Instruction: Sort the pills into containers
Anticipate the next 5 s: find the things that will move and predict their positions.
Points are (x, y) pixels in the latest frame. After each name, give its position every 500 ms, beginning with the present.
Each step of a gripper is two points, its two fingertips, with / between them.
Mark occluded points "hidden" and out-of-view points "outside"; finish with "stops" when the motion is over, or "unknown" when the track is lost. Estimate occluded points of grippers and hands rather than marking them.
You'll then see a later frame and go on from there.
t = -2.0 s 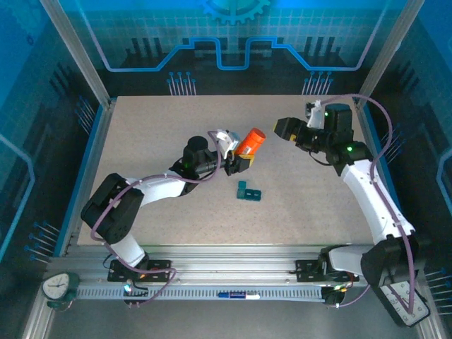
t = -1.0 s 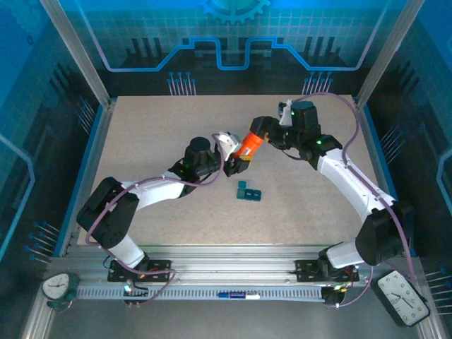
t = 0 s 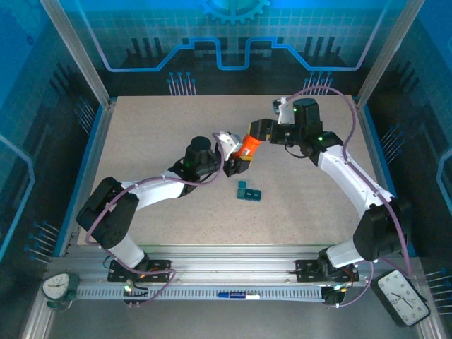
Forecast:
robot's right gripper: (249, 129)/(260, 131) (252, 126)/(266, 133) (250, 132)/(258, 136) (250, 134)/(257, 134) (256, 128)/(267, 130) (253, 129)/(267, 137) (250, 135)/(258, 139) (248, 134)/(258, 133) (254, 126)/(267, 130) (250, 134)/(263, 140) (245, 137)/(256, 143)

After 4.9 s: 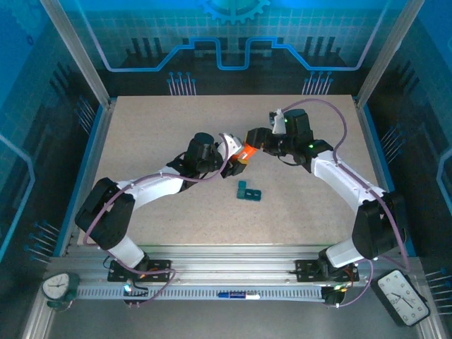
robot's right gripper: (246, 139)/(255, 143) (247, 137)/(255, 142) (249, 138)/(255, 141) (254, 135)/(262, 136) (264, 128)/(274, 137) (254, 133)/(265, 141) (253, 136)/(259, 141) (250, 135)/(255, 136) (260, 128)/(270, 135) (256, 134)/(267, 143) (256, 139)/(263, 144)

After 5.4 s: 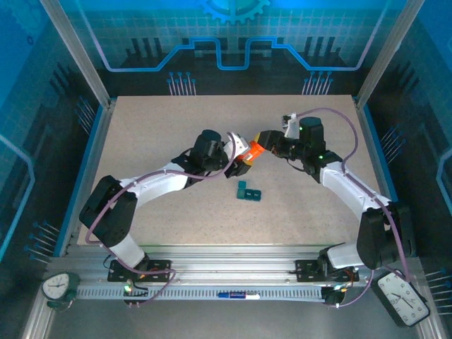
orange pill bottle: (251, 153) (249, 152) (248, 152) (251, 151) (252, 152) (250, 151) (246, 150) (242, 151) (238, 153) (229, 154) (224, 154)
orange bottle cap: (259, 145) (259, 142) (260, 142) (261, 142) (260, 144) (259, 144) (259, 138) (269, 134) (278, 154) hidden hidden
robot's left gripper: (243, 152)/(250, 163) (245, 152)/(250, 162) (246, 153)/(251, 164) (244, 151)/(250, 162) (243, 151)/(250, 163) (243, 152)/(249, 163) (242, 150)/(248, 160) (239, 155)/(244, 163) (234, 156)/(240, 164) (225, 157)/(233, 164) (219, 152)/(227, 159)
robot's right gripper: (257, 138)/(263, 142) (255, 137)/(260, 135) (258, 136)/(265, 132) (265, 130)/(276, 138) (257, 135)/(268, 143) (255, 140)/(262, 145) (254, 136)/(260, 137) (263, 129)/(268, 127) (278, 161)/(287, 164) (285, 175)/(294, 179) (280, 172)/(295, 178)

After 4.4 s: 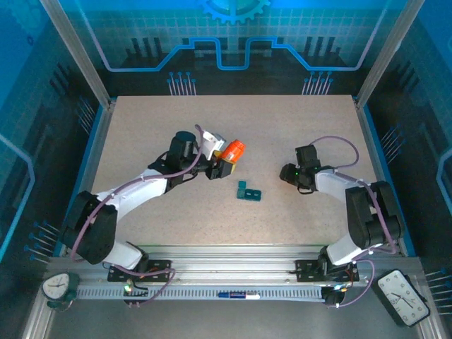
orange pill bottle: (230, 154) (225, 154) (220, 153) (218, 155) (218, 158) (218, 160) (222, 172) (226, 184) (229, 191) (231, 195) (232, 197)
robot's left gripper: (227, 158)/(234, 165) (219, 153)/(228, 160) (214, 156)/(223, 162) (212, 161)/(222, 166) (213, 163)/(223, 169) (214, 166)/(224, 171) (215, 170)/(225, 176) (219, 186)/(228, 193) (219, 205)/(228, 212) (221, 204)/(230, 211) (221, 202)/(231, 209)
robot's right gripper: (285, 175)/(294, 178) (281, 173)/(296, 178) (271, 170)/(284, 173) (260, 183)/(264, 183) (256, 186)/(259, 186) (254, 193)/(257, 194) (252, 183)/(262, 184) (253, 190)/(266, 189) (252, 196)/(265, 195) stops

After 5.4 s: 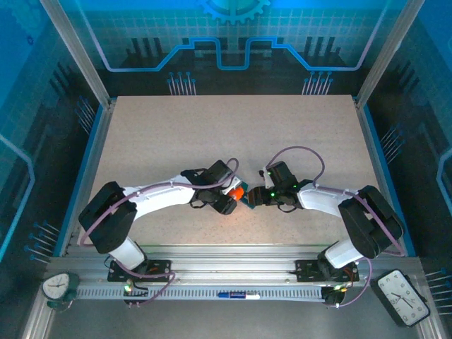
robot's left gripper: (221, 200)/(231, 207) (222, 199)/(231, 207) (222, 197)/(230, 206) (221, 196)/(229, 205) (222, 193)/(231, 203) stops

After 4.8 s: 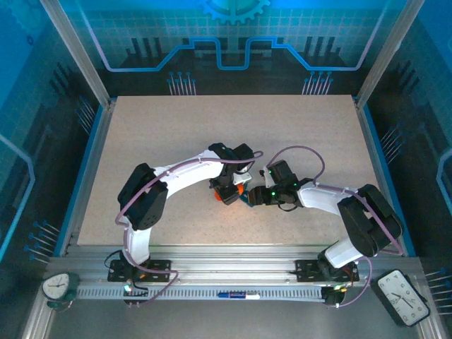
orange pill bottle: (230, 191) (231, 191) (232, 191) (233, 191) (234, 175) (235, 150) (236, 138) (234, 135) (233, 134) (238, 133) (246, 135)
orange bottle cap: hidden hidden hidden hidden hidden (286, 177) (286, 177) (285, 177) (284, 176) (282, 167) (276, 134)
robot's left gripper: (221, 190)/(228, 201) (221, 191)/(228, 201) (220, 192)/(228, 202) (221, 193)/(230, 202) (225, 177)/(234, 186) (231, 148)/(241, 158) (231, 137)/(241, 147) (230, 133)/(239, 144) (230, 134)/(239, 144) (236, 133)/(244, 142) (242, 134)/(249, 144)
robot's right gripper: (251, 198)/(263, 197) (251, 198)/(263, 197) (251, 198)/(263, 197) (251, 198)/(263, 197) (255, 188)/(268, 188) (274, 164)/(290, 166) (276, 166)/(294, 167) (276, 176)/(292, 176) (278, 178)/(291, 177) (276, 167)/(286, 167) (270, 130)/(280, 131)

